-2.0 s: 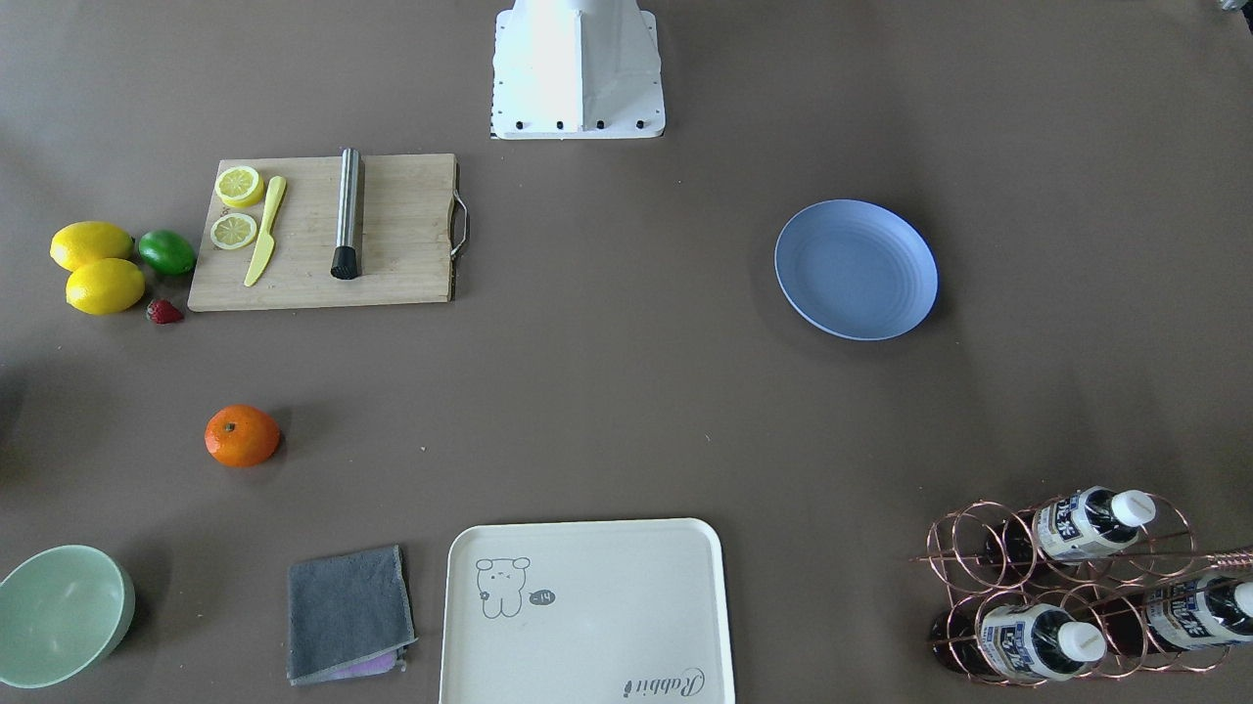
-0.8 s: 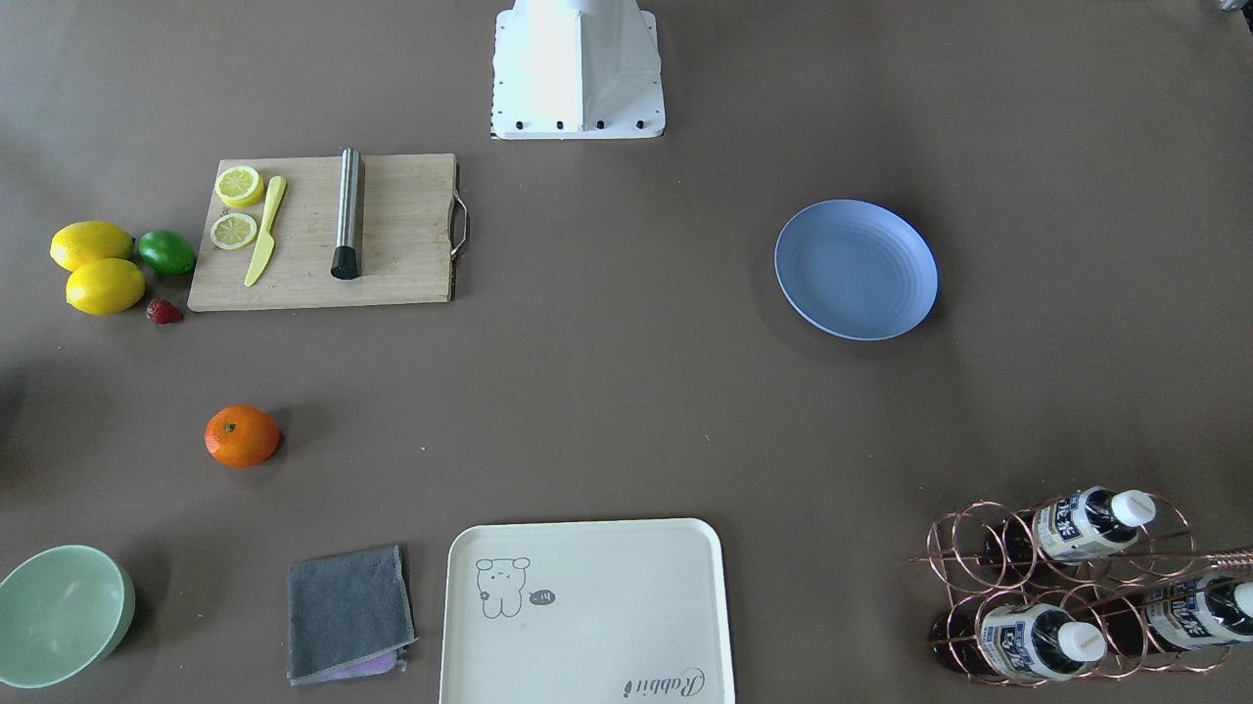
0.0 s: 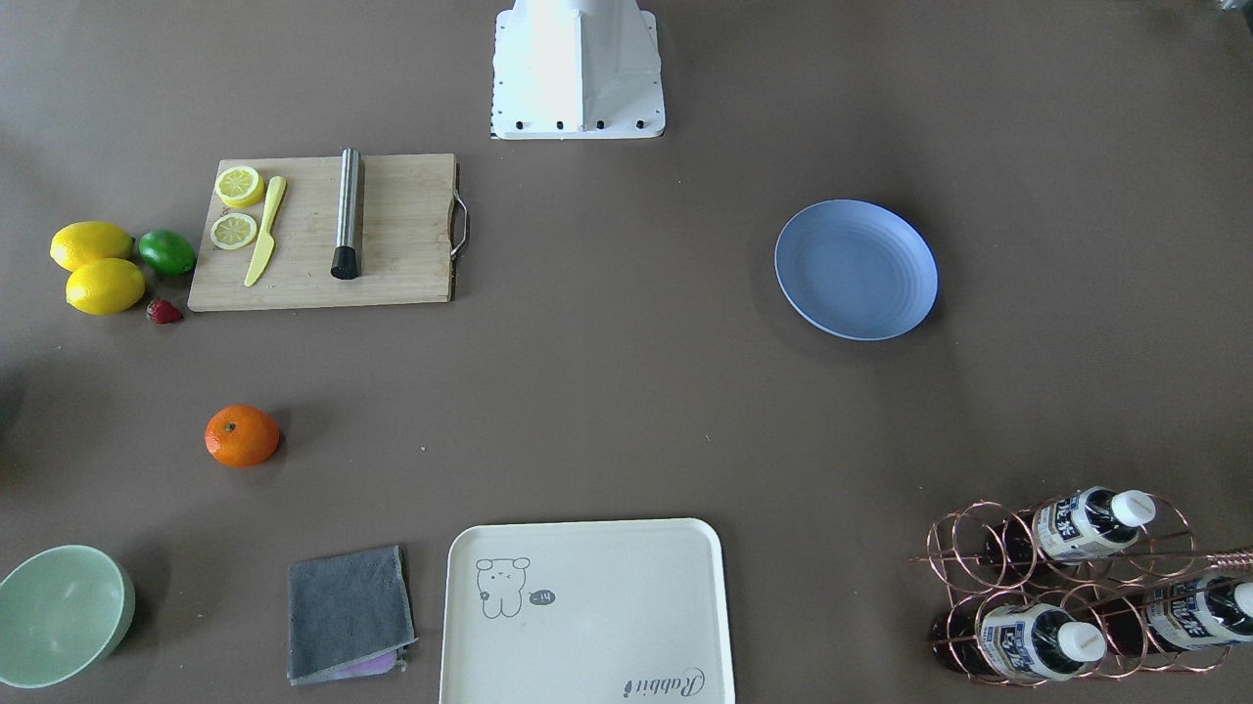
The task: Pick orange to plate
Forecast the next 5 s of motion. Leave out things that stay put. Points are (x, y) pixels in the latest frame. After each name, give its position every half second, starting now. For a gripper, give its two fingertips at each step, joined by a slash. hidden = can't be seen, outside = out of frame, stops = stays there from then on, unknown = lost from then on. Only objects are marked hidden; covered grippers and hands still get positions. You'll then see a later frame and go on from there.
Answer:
blue plate: (856, 270) (856, 270) (856, 270) (856, 270) (856, 270) (854, 269) (853, 269) (852, 268) (747, 317) (674, 342) (631, 345)
robot's left gripper: outside outside outside (1211, 294)/(1146, 274) (1054, 293)/(1001, 279) (959, 281)/(911, 268) (931, 279)/(903, 271) (922, 277)/(921, 277) (860, 322)/(858, 322) (710, 338)/(708, 338) (658, 347)/(656, 347)
robot's right gripper: outside outside outside outside (63, 360)/outside stops

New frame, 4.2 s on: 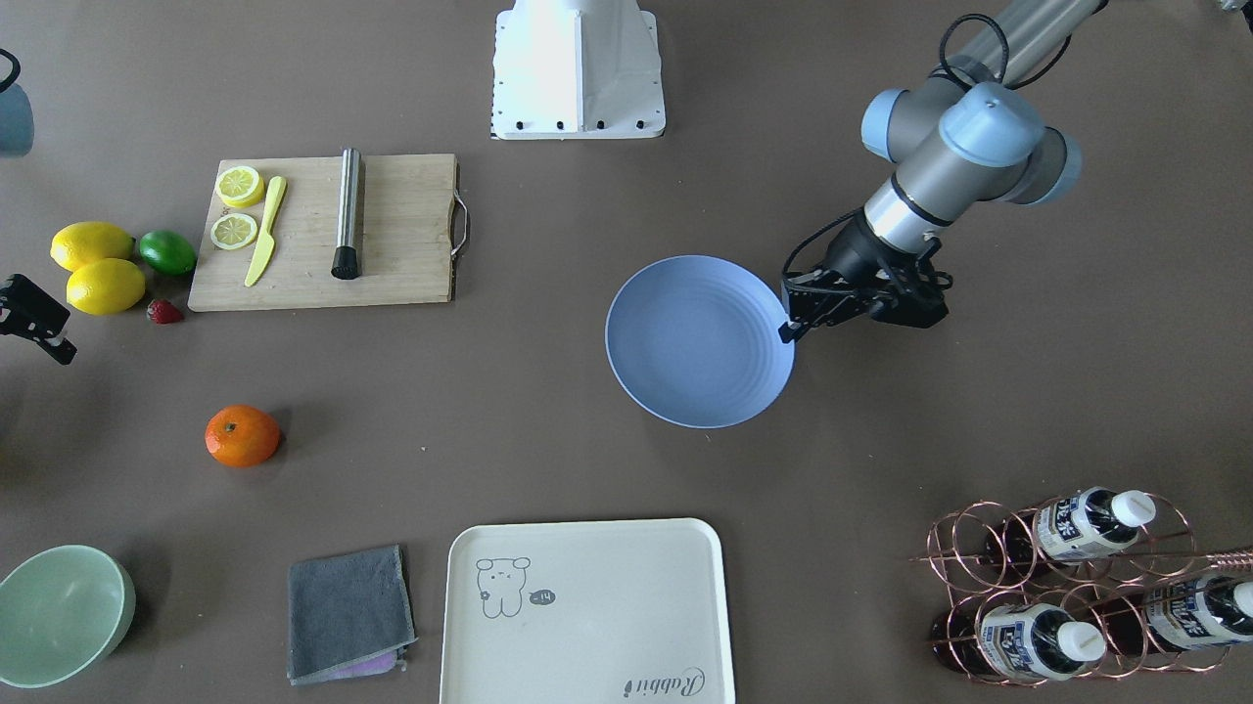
blue plate: (699, 340) (656, 344) (613, 347) (570, 350) stops
orange: (241, 436) (241, 436) (241, 436) (241, 436) (241, 436) (241, 436) (241, 436) (241, 436) (286, 426) (335, 415) (394, 400)
robot's left gripper: (787, 339)/(786, 339) (676, 344)/(674, 344) (658, 345)/(655, 345) (793, 337)/(741, 331) (1040, 316)/(969, 303) outside/(1215, 254) outside stops
robot's right gripper: (69, 359)/outside (70, 359)/outside (71, 358)/outside (89, 372)/(9, 384) (152, 405)/(66, 411) (233, 445)/(147, 450) (277, 439)/(197, 445) (276, 434)/(200, 442) (283, 437)/(210, 443) (305, 431)/(244, 434) (446, 402)/(388, 397)

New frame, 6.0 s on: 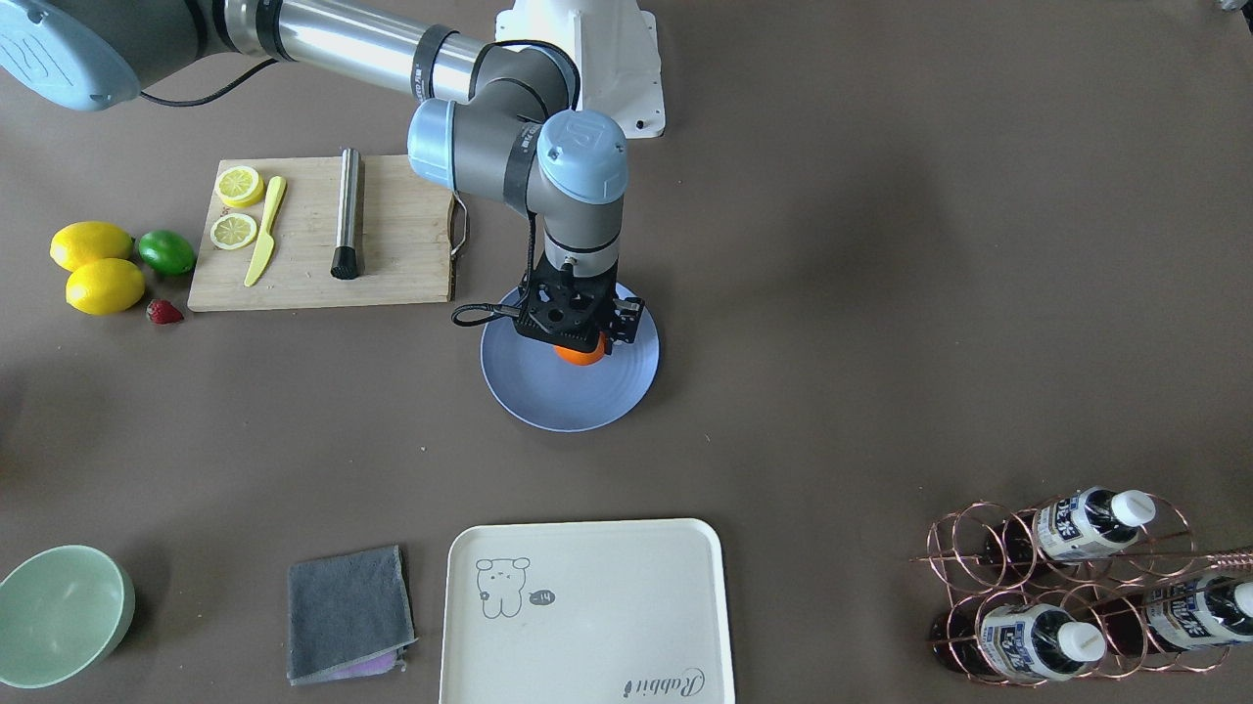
robot's right gripper: (607, 350)/(555, 335) (605, 352)/(544, 337) (584, 370)/(512, 357) (360, 424)/(277, 420) (28, 431)/outside outside outside outside outside outside outside

